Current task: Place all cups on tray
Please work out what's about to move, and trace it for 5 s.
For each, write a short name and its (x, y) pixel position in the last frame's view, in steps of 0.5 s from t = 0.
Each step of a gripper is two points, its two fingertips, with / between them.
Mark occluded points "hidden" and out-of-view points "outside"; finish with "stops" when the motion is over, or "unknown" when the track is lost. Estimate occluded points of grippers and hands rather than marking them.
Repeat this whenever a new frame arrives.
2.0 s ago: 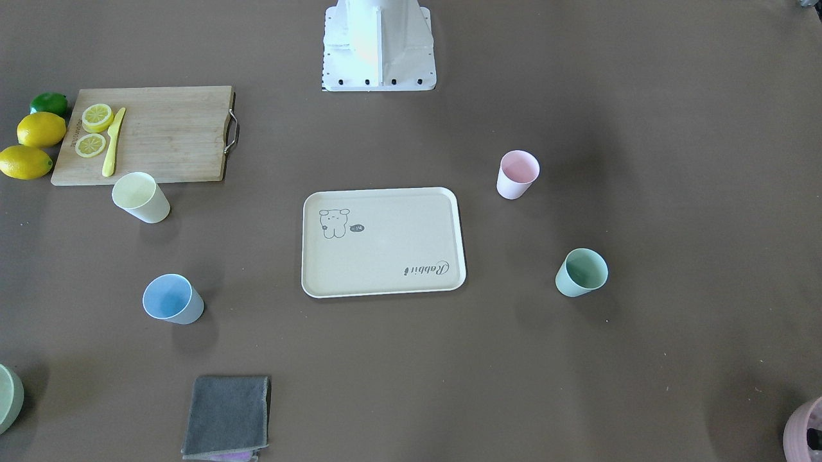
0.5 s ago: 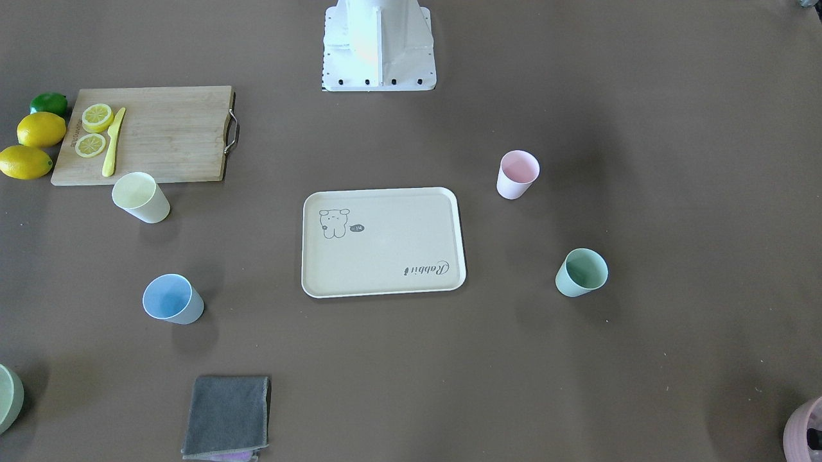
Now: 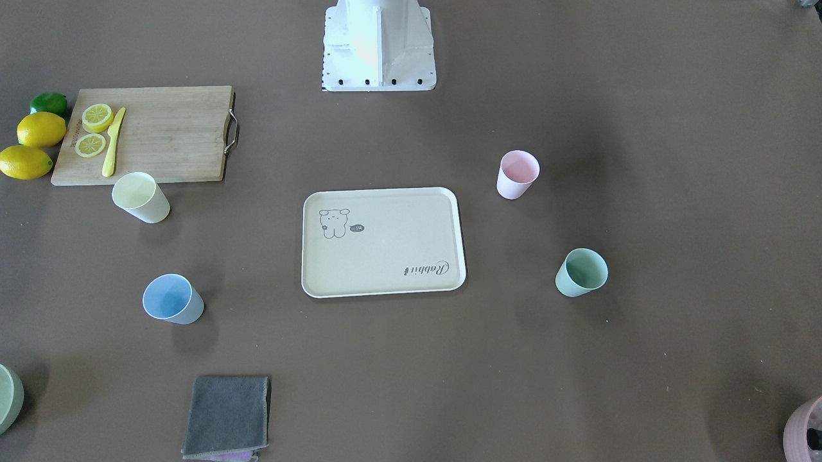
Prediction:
cream cup: (141, 198) (141, 198) (141, 198) (141, 198) (141, 198) (141, 198) (141, 198) (141, 198) (145, 196) (169, 193) (242, 186)
robot's left gripper: outside outside outside outside outside outside outside outside outside outside outside/(818, 200)
robot's right gripper: outside outside outside (8, 222)/outside (101, 212)/(49, 225) (120, 191)/(70, 204) (131, 188)/(82, 199) (135, 194)/(94, 201) (124, 205)/(116, 206) (135, 195)/(133, 196) (204, 191)/(202, 191)

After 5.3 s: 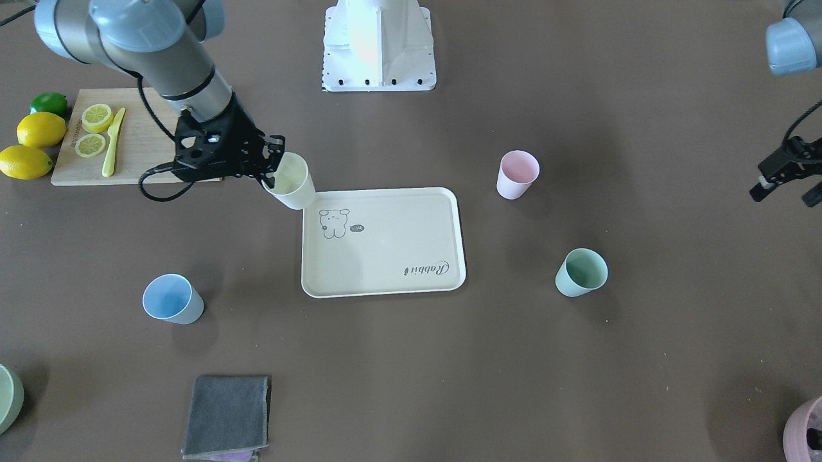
cream cup: (290, 181) (310, 196) (329, 210) (333, 213) stops
pink cup: (518, 175) (518, 175) (518, 175) (518, 175) (518, 175) (518, 175) (518, 175) (517, 175) (514, 175) (508, 174) (489, 173)
robot's left gripper: (805, 201)/(756, 195) (712, 179)/(668, 174) (677, 175)/(632, 169) (670, 176)/(625, 170) (647, 173)/(602, 168) (592, 166)/(549, 162) (560, 166)/(523, 163) (555, 175)/(524, 173) (544, 174)/(517, 171) (527, 173)/(526, 172) (514, 173)/(513, 173)
robot's right gripper: (270, 185)/(268, 186) (314, 200)/(312, 200) (315, 212)/(313, 213) (318, 220)/(316, 220) (331, 216)/(306, 219) (327, 211)/(279, 218) (303, 219)/(253, 225) (288, 223)/(236, 229) (274, 224)/(222, 230) (249, 232)/(196, 237) (192, 244)/(139, 249)

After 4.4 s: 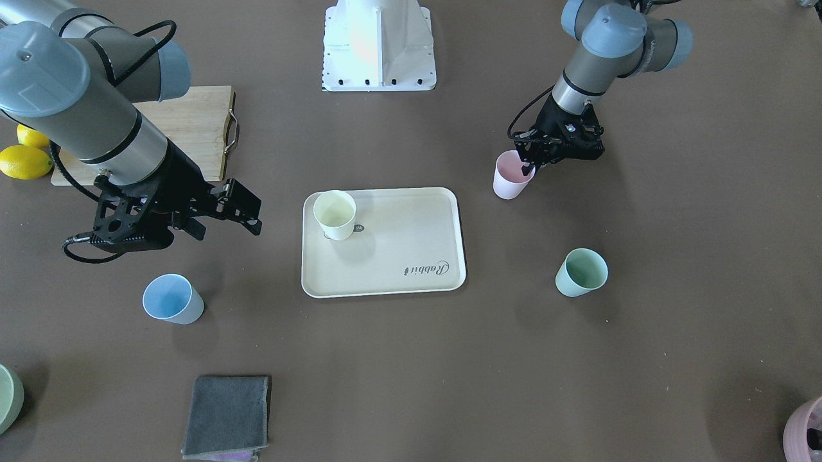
pink cup: (512, 175) (494, 173) (475, 171) (455, 175) (433, 183) (425, 191) (426, 198) (426, 205) stops
robot's left gripper: (533, 173)/(521, 172) (523, 173)/(522, 172) (483, 170)/(482, 170) (452, 170)/(450, 170) (445, 180)/(444, 180) (444, 190)/(443, 190) (444, 199)/(442, 199) (456, 200)/(432, 202) (469, 198)/(425, 201) (472, 201)/(428, 203) (475, 203)/(430, 205)
robot's right gripper: (260, 230)/(208, 235) (207, 240)/(155, 245) (163, 261)/(109, 265) (146, 281)/(91, 284) (148, 284)/(94, 286) (150, 287)/(96, 288) (151, 292)/(97, 293) (156, 294)/(101, 295) (171, 297)/(119, 299) (168, 301)/(142, 303) (163, 306)/(161, 307)

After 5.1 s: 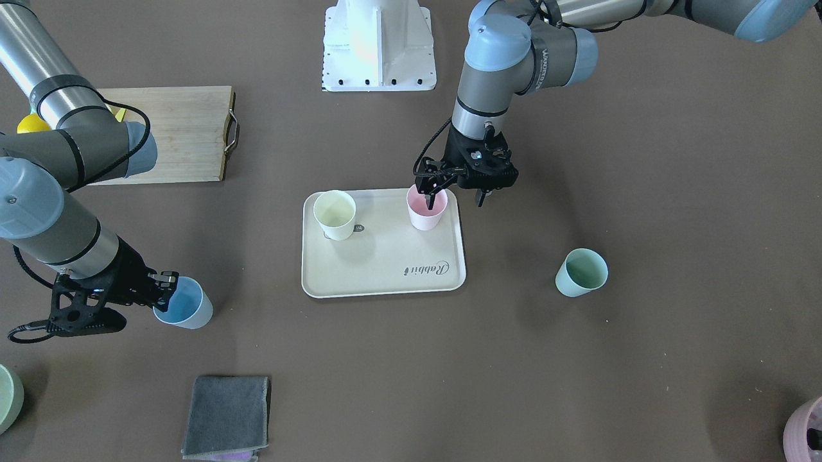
blue cup: (182, 303) (245, 286) (307, 270) (331, 259) stops
robot's left gripper: (477, 204)/(432, 206) (502, 216)/(454, 216) (558, 233)/(507, 230) (583, 240)/(532, 237) (590, 243)/(538, 240) (603, 248)/(551, 243) (638, 267)/(586, 261) (646, 290)/(596, 283) (639, 288)/(592, 280) (628, 277)/(584, 271) (600, 273)/(581, 270)
robot's right gripper: (165, 307)/(163, 307) (206, 300)/(204, 300) (288, 277)/(287, 278) (320, 259)/(318, 259) (323, 257)/(320, 257) (328, 265)/(298, 268) (326, 267)/(274, 272) (311, 271)/(256, 276) (298, 278)/(243, 282) stops

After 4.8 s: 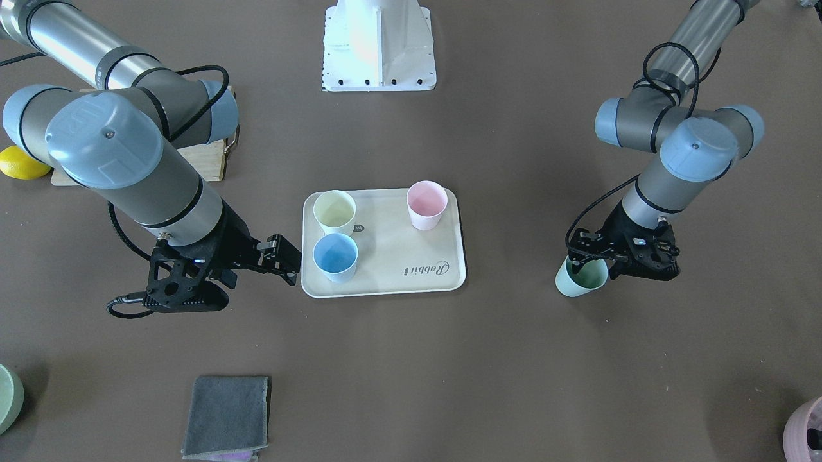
green cup: (582, 272) (551, 261) (521, 250) (491, 239) (456, 246) (433, 252) stops
robot's left gripper: (611, 274)/(574, 268) (598, 274)/(596, 274) (586, 260)/(585, 260) (500, 237)/(499, 237) (453, 241)/(451, 241) (451, 253)/(450, 253) (450, 253)/(449, 253) (464, 251)/(436, 252) (532, 274)/(480, 272) (715, 291)/(650, 277) outside/(762, 258)
robot's right gripper: (293, 280)/(237, 283) (293, 279)/(238, 283) (291, 278)/(236, 282) (279, 280)/(224, 283) (270, 284)/(215, 286) (268, 285)/(213, 286) (267, 286)/(212, 286) (266, 286)/(211, 287) (232, 289)/(176, 288) (110, 268)/(47, 273) outside

